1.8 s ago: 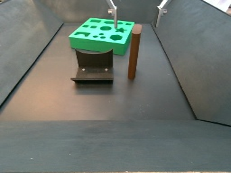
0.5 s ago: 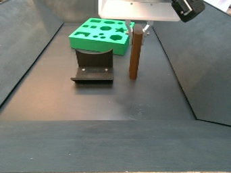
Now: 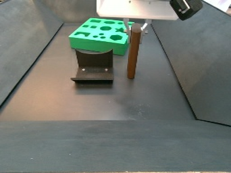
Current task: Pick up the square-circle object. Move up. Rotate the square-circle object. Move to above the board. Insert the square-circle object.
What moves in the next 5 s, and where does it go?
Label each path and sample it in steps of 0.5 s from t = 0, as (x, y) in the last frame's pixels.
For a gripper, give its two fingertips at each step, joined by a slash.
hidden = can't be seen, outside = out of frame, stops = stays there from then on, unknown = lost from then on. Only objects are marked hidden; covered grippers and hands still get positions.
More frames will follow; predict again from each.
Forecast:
brown two-pronged square-circle peg: (134, 51) (135, 47) (141, 32) (146, 19) (149, 12) (150, 11) (150, 11) (150, 11) (150, 10) (152, 13) (148, 34)
gripper: (128, 42)/(140, 43) (129, 38)/(141, 39) (131, 23)/(145, 24) (142, 4)/(156, 5) outside outside outside outside outside (151, 0)/(155, 4) (148, 23)/(150, 28)

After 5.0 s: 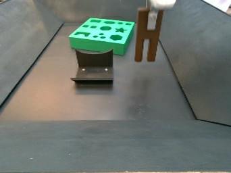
brown two-pronged square-circle peg: (148, 34) (146, 44) (145, 49) stops
gripper: (148, 23)/(150, 28) (145, 39)/(147, 44) (145, 39)/(147, 45) (143, 36)/(148, 48) (145, 20)/(151, 31) (145, 12)/(158, 22) (141, 12)/(163, 22) (137, 13)/(166, 21) (136, 15)/(167, 19) (135, 17)/(167, 18) (135, 32)/(164, 32)

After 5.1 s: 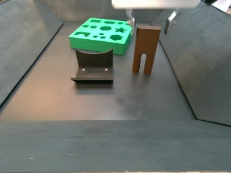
brown two-pronged square-circle peg: (146, 49) (147, 41) (147, 31) (148, 14) (146, 2) (136, 1) hidden hidden (128, 0) (126, 1) (125, 3)
gripper: (134, 35)/(163, 35) (140, 42)/(153, 42) (141, 25)/(155, 25) outside outside outside outside outside outside outside outside

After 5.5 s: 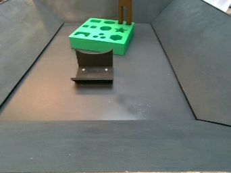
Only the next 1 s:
brown two-pronged square-circle peg: (125, 4) (125, 7) (125, 9)

